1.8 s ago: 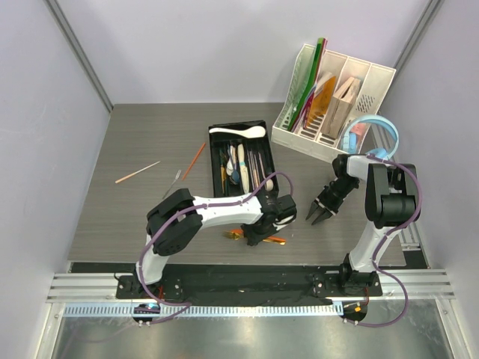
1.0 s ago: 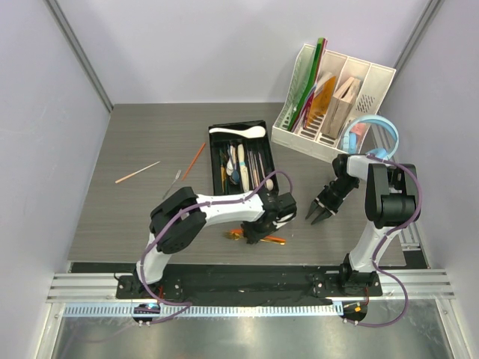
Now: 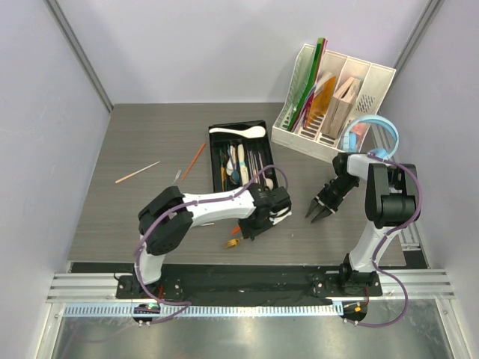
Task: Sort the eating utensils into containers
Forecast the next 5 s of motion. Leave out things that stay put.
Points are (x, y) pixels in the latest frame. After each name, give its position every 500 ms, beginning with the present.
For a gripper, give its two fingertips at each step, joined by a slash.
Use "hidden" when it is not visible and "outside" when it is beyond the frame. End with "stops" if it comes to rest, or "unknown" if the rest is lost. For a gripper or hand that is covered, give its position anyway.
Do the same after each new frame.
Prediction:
gold fork: (252, 234) (250, 207) (228, 157) (225, 166) (223, 170) stops
robot's left gripper: (246, 237)/(246, 237) (247, 207)/(247, 207) (230, 160)/(230, 160) (228, 176)/(228, 176) (222, 178)/(222, 178) (218, 174)/(224, 173) (249, 198)/(254, 202) (251, 208)/(255, 213) (253, 211)/(257, 216) (256, 215)/(260, 220) (255, 218)/(259, 222)
robot's right gripper: (307, 217)/(312, 221) (307, 214)/(311, 218) (306, 206)/(310, 210) stops

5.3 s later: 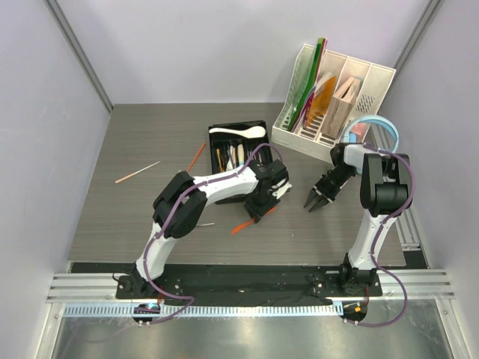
orange plastic fork: (253, 221) (254, 221) (253, 208) (250, 167) (248, 142) (249, 146) (245, 143) (239, 143) (237, 144) (234, 145) (233, 145)
robot's left gripper: (254, 219)/(258, 222) (254, 223)/(254, 223) (255, 217)/(255, 217) (252, 164)/(252, 164) (247, 138)/(247, 138) (250, 145)/(250, 145) (246, 143)/(246, 143) (239, 143)/(239, 143) (237, 143)/(237, 143) (234, 145)/(234, 145) (233, 145)/(233, 145)
robot's right gripper: (306, 207)/(310, 211) (306, 207)/(310, 211) (306, 207)/(310, 211) (305, 204)/(308, 208) (304, 201)/(307, 204) (302, 198)/(306, 201) (300, 198)/(304, 201) (298, 196)/(301, 200) stops

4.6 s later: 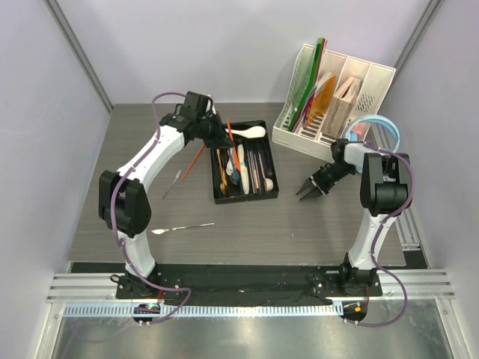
orange plastic fork: (233, 145) (233, 145) (229, 148) (223, 161) (220, 174) stops
orange chopstick: (194, 161) (194, 161) (194, 161) (194, 161) (194, 161) (194, 161) (194, 161) (194, 161) (194, 161) (194, 165) (195, 175)
robot's left gripper: (233, 144)/(233, 144) (233, 145)/(233, 145) (233, 144)/(233, 144) (223, 161)/(223, 161) (220, 180)/(220, 180) (221, 179)/(224, 178) (206, 155)/(215, 153) (183, 150)/(191, 150) (189, 157)/(197, 158) (194, 159)/(197, 159) (196, 172)/(196, 172)

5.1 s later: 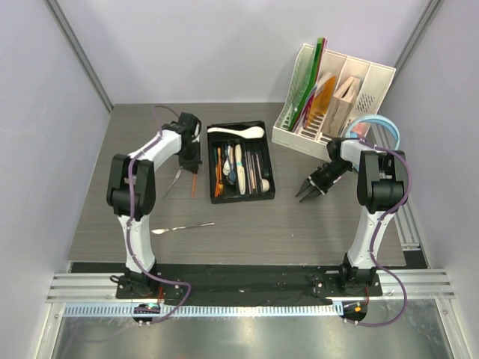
orange chopstick: (195, 177) (243, 159) (255, 158) (255, 163) (252, 168) stops
robot's left gripper: (196, 171)/(196, 171) (239, 141)/(239, 141) (260, 165)/(260, 165) (256, 160)/(256, 160) (253, 157)/(253, 157) (251, 165)/(255, 164) (195, 127)/(200, 127) (144, 169)/(150, 169) (130, 174)/(136, 174) (136, 173)/(142, 173) (135, 175)/(140, 175)

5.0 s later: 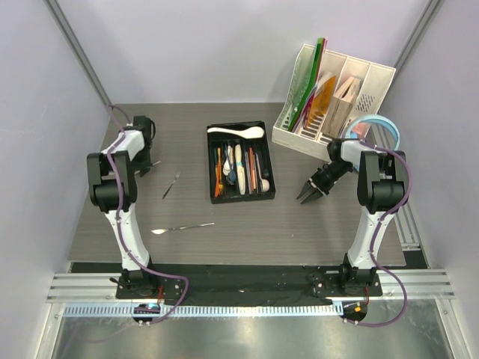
robot's left gripper: (134, 175)/(140, 175) (127, 171)/(133, 170) (128, 178)/(134, 177) (128, 180)/(134, 179) (128, 163)/(134, 162) (136, 173)/(142, 172) (137, 171)/(143, 169) (137, 161)/(142, 154) (134, 171)/(137, 163) (125, 175)/(127, 167) (127, 178)/(129, 170)

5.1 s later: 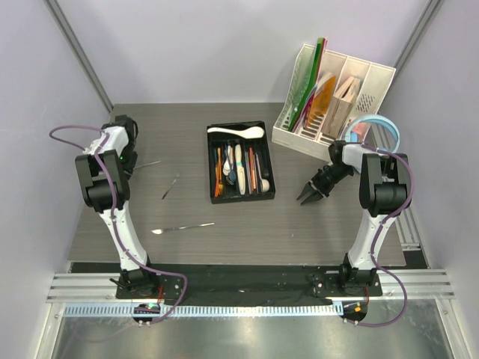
copper metal chopstick: (137, 168) (138, 169) (138, 171) (139, 172) (139, 166) (166, 147) (215, 142) (245, 160) (250, 166) stops
robot's left gripper: (127, 178)/(129, 171) (127, 176)/(129, 169) (126, 169)/(128, 162) (129, 170)/(129, 170) (137, 172)/(137, 172) (155, 129)/(155, 129) (234, 151)/(234, 151) (251, 161)/(251, 161) (249, 156)/(249, 156) (252, 163)/(255, 162) (224, 136)/(230, 134)

